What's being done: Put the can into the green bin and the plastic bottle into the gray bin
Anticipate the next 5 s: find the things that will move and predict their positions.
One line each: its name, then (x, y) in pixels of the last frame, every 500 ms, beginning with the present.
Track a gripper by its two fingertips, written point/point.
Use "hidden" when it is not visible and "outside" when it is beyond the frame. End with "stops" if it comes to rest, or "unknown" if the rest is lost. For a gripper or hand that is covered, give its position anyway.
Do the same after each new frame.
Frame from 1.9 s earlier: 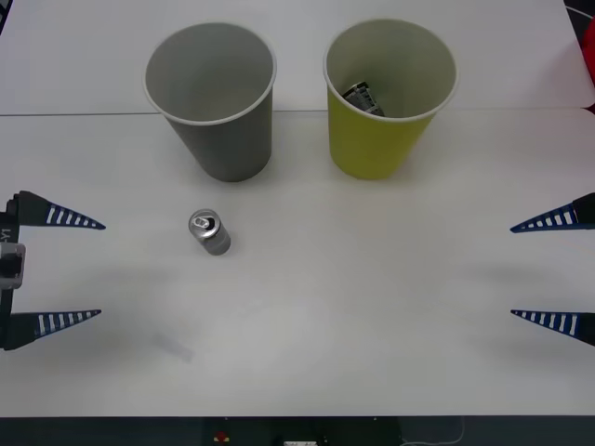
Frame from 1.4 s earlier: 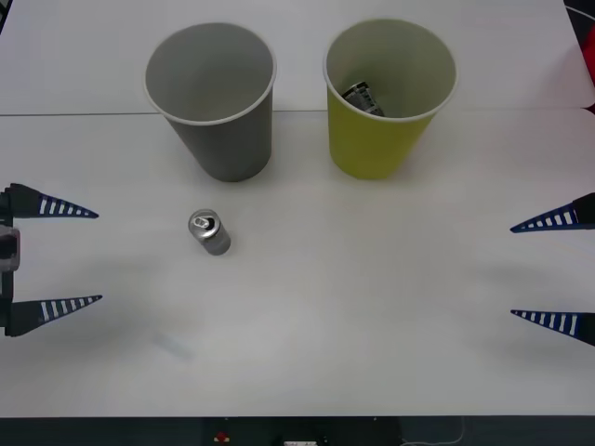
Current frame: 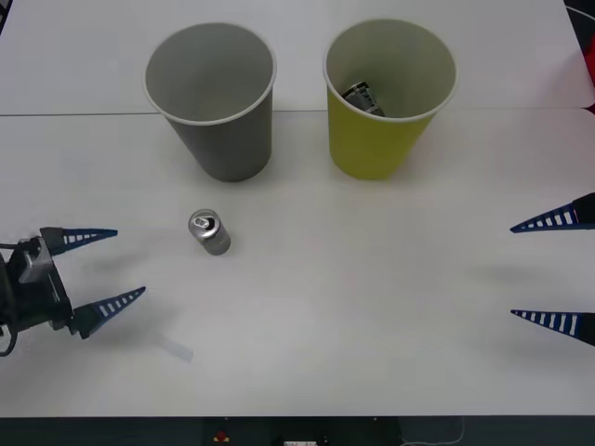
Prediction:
silver and black soda can: (209, 232) (209, 232) (209, 232) (210, 233) (211, 234) (213, 235) (199, 237) (183, 239) (168, 237) (171, 215) (203, 173)
robot's left gripper: (147, 284)/(121, 234) (181, 274)/(151, 233) (211, 260)/(178, 224) (232, 252)/(197, 217) (249, 243)/(212, 210) (240, 234)/(223, 219) (230, 230)/(227, 228) (217, 239)/(215, 236) (191, 236)/(190, 233) (200, 217)/(198, 214) (225, 183)/(222, 179)

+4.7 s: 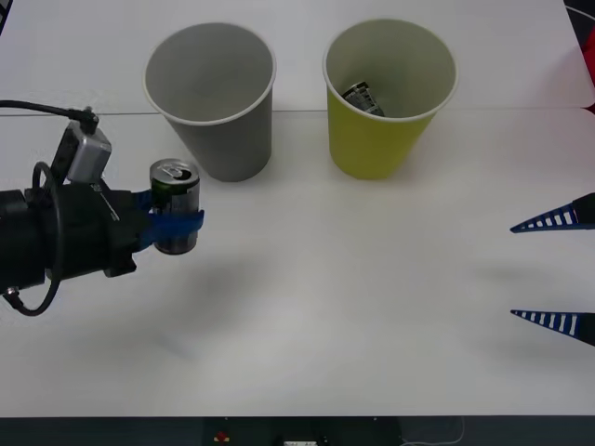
silver and black soda can: (175, 206) (220, 156) (291, 99) (363, 43) (384, 46) (384, 88) (381, 105) (383, 110) stops
robot's left gripper: (204, 207)/(201, 204) (244, 161)/(241, 158) (309, 109)/(306, 105) (374, 58)/(370, 55) (415, 38)/(412, 35) (432, 54)/(398, 24) (409, 66)/(365, 17) (337, 98)/(298, 44) (252, 155)/(225, 90) (163, 213)/(154, 141) (107, 255)/(109, 182)

